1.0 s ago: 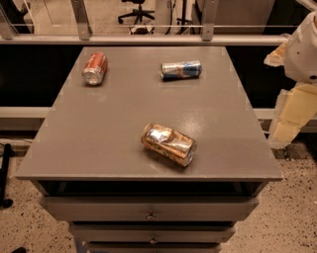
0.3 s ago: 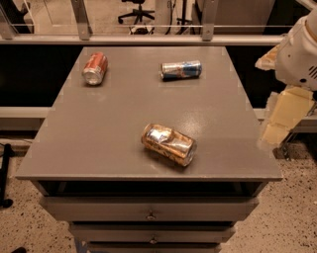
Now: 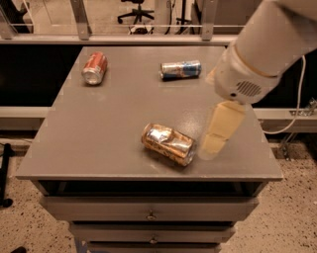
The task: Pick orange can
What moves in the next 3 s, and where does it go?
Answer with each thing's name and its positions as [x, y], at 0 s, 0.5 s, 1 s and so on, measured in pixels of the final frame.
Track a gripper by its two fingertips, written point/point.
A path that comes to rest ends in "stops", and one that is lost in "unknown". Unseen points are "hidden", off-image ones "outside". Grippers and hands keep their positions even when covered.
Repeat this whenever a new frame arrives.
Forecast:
orange can: [169, 144] [169, 144] [169, 144] [169, 141] [170, 140] [170, 128] [164, 97]
robot gripper: [205, 157]/[207, 79] [170, 165]/[180, 90] [149, 172]/[167, 105] [148, 168]/[167, 118] [152, 157]/[166, 132] [152, 144]/[166, 120] [144, 109]/[159, 89]

